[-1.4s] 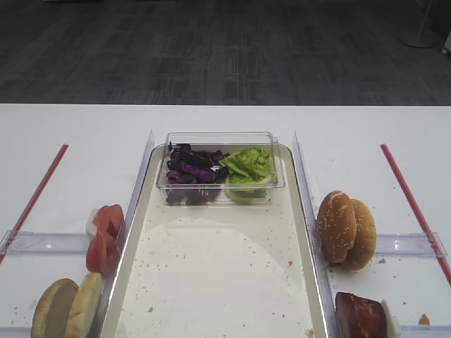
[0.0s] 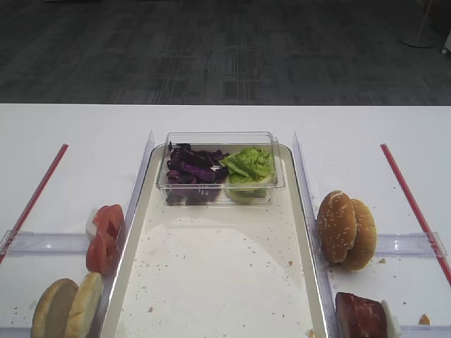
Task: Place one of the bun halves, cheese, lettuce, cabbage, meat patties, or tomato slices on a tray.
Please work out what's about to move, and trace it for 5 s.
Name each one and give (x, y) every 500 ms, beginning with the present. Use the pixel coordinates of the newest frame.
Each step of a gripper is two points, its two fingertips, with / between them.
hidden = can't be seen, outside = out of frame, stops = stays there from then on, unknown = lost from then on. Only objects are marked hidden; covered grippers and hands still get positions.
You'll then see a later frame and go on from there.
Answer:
plain bun half: (84, 311) (84, 311) (84, 311) (84, 311) (84, 311) (84, 311) (84, 311) (82, 311) (78, 314) (87, 296) (97, 276)
robot's left gripper: outside outside outside/(37, 286) (37, 320)/(87, 327) (56, 327)/(106, 332) (68, 327)/(110, 333) (78, 321)/(114, 328) (76, 311)/(103, 317) (77, 310)/(95, 314) (83, 311)/(88, 312) (94, 282)/(99, 283)

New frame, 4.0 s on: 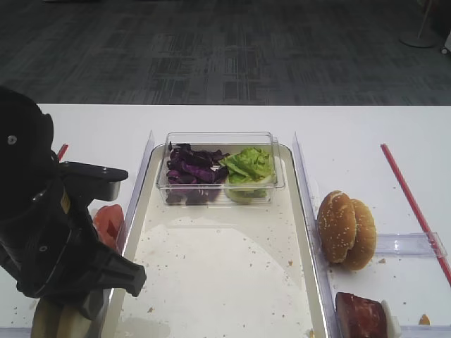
plain bun half: (78, 314) (88, 294) (98, 274) (115, 251) (148, 242) (191, 246) (204, 259) (211, 256) (210, 260) (207, 266) (206, 267)
robot's left gripper: (78, 310)/(95, 314) (84, 311)/(88, 312) (96, 277)/(101, 278) (114, 237)/(118, 238) (166, 226)/(170, 227) (201, 235)/(204, 235) (204, 251)/(206, 250) (213, 245)/(215, 244) (210, 255)/(212, 254) (205, 258)/(207, 257) (203, 259)/(207, 258)

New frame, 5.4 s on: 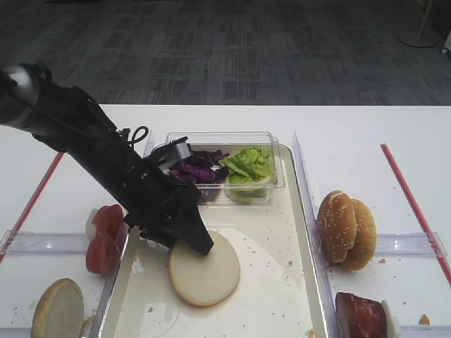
robot's left gripper: (198, 257)/(210, 254) (195, 252)/(218, 248) (203, 230)/(227, 226) (194, 236)/(220, 232) (181, 208)/(212, 211) (152, 174)/(186, 184) (114, 146)/(149, 158) (43, 132)/(82, 140) (29, 133)/(69, 137) (9, 145)/(52, 150) outside

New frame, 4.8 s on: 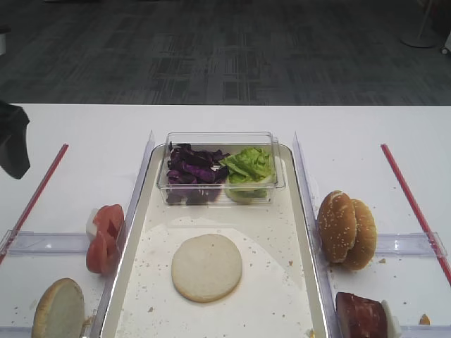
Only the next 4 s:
robot's left gripper: outside/(12, 169) outside outside outside stops

